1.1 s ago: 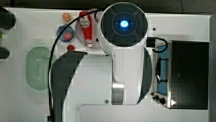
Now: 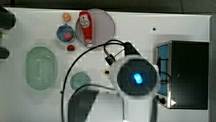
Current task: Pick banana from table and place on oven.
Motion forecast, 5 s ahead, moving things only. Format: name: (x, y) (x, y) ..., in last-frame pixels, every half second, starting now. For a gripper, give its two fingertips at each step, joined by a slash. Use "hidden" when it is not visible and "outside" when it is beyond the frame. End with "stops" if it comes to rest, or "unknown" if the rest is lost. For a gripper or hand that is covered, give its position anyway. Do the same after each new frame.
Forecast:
peeled toy banana: (112, 72) (112, 72) (112, 72) (112, 74) (112, 76) (112, 78) (128, 76) (152, 75) (184, 83) hidden hidden
gripper: (126, 80)/(112, 63) (122, 80)/(112, 68) (123, 79)/(114, 68) (119, 78)/(111, 69) (115, 73)/(111, 68) (117, 75)/(113, 70) (128, 72)/(121, 64) (165, 74)/(160, 65) (196, 80)/(190, 74) (199, 87)/(188, 78) (204, 83)/(188, 72)

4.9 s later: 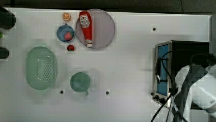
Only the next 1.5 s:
gripper: (204, 85)/(187, 74) (199, 83)/(181, 69) (137, 69)/(120, 54) (112, 74)/(95, 57)

